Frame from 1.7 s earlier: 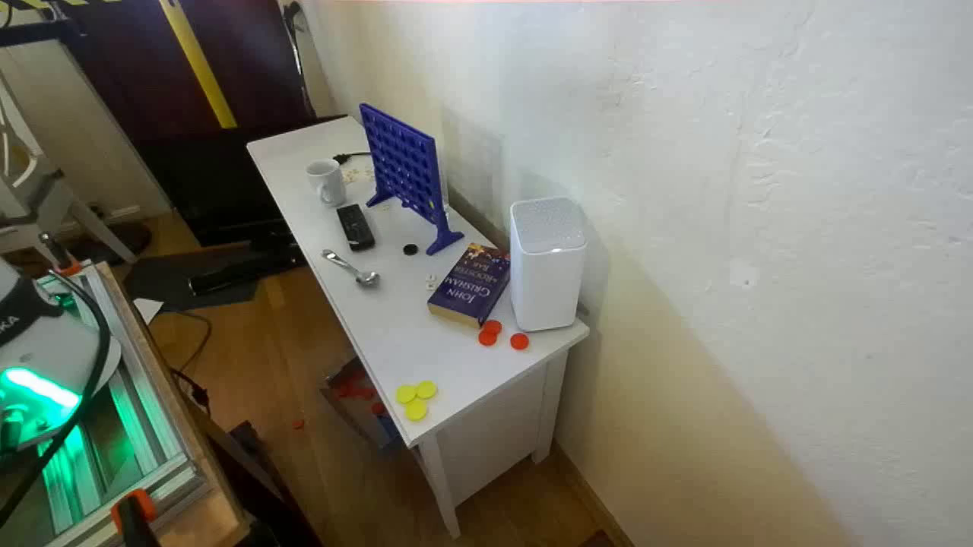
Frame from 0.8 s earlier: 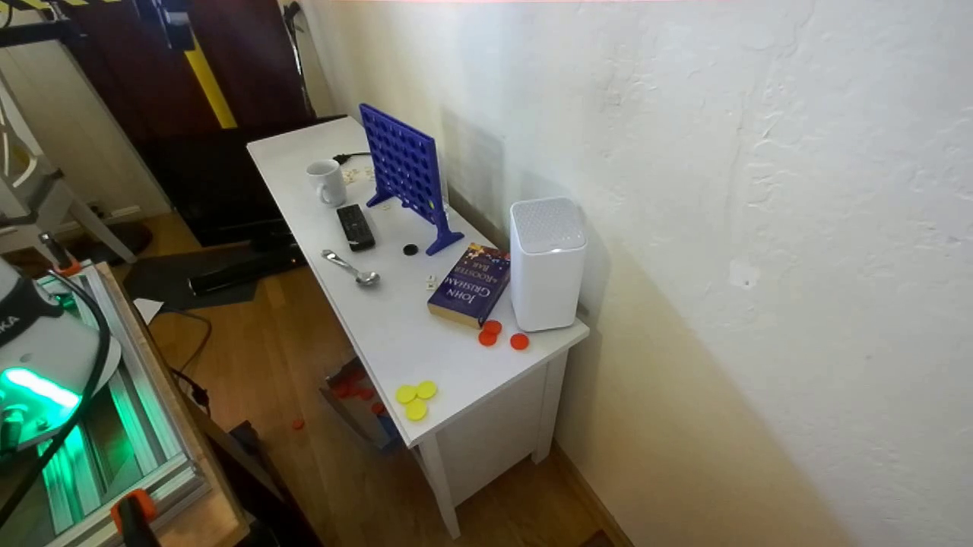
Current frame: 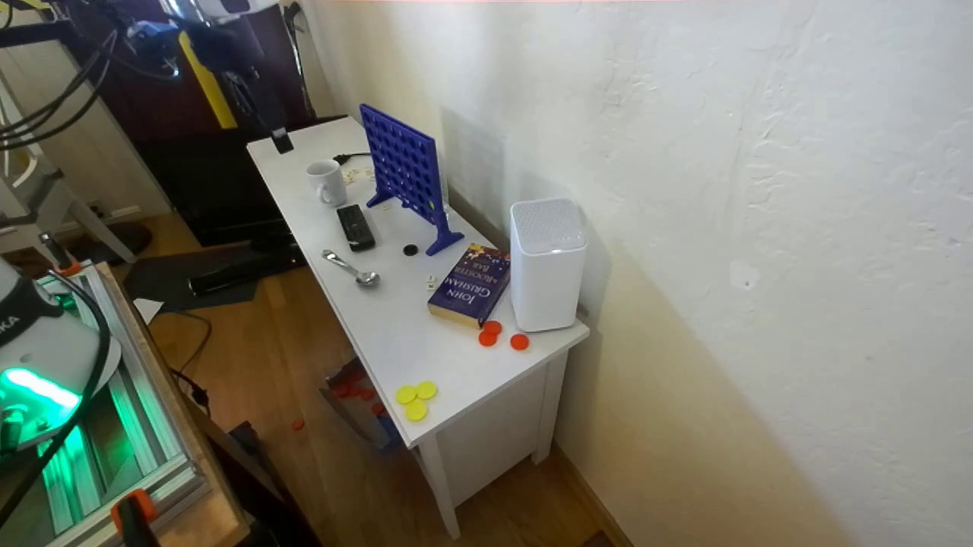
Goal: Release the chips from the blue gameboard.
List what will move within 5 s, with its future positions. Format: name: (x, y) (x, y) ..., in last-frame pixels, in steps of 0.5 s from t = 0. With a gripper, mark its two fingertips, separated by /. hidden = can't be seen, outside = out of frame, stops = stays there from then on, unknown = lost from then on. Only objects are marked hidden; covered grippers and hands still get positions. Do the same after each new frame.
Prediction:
gripper: (288, 149)/(270, 135) (288, 174)/(269, 158) (288, 181)/(268, 165) (317, 189)/(299, 169) (355, 179)/(338, 163) (360, 184)/(342, 168) (377, 198)/(357, 184) (388, 202)/(367, 189) (393, 208)/(373, 192) stops

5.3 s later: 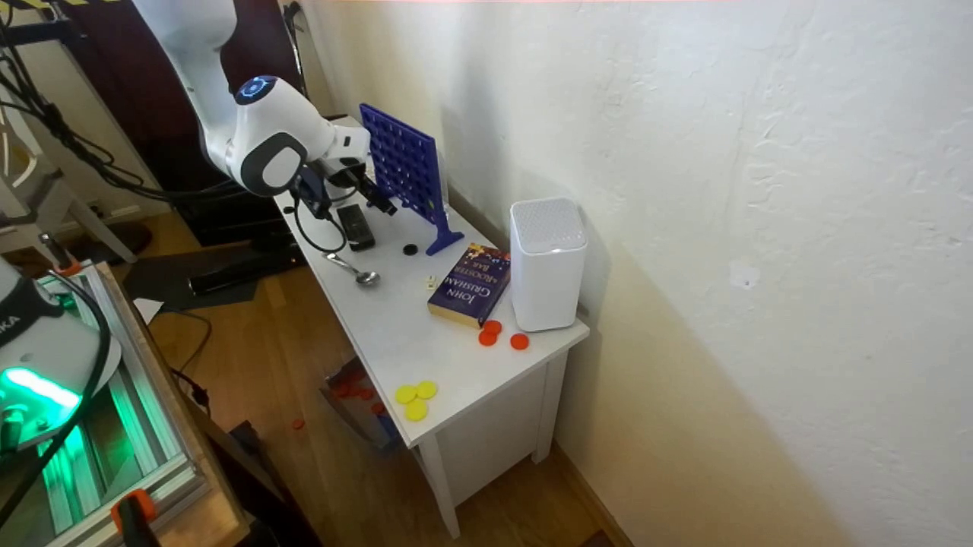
gripper: (392, 211)/(373, 191) (396, 202)/(377, 185) (402, 206)/(384, 190) (406, 210)/(390, 196) (407, 209)/(393, 197) (409, 208)/(398, 199) (409, 207)/(399, 199) (406, 202)/(406, 202) (406, 204)/(406, 204) (398, 209)/(391, 203) (376, 188)/(360, 172)

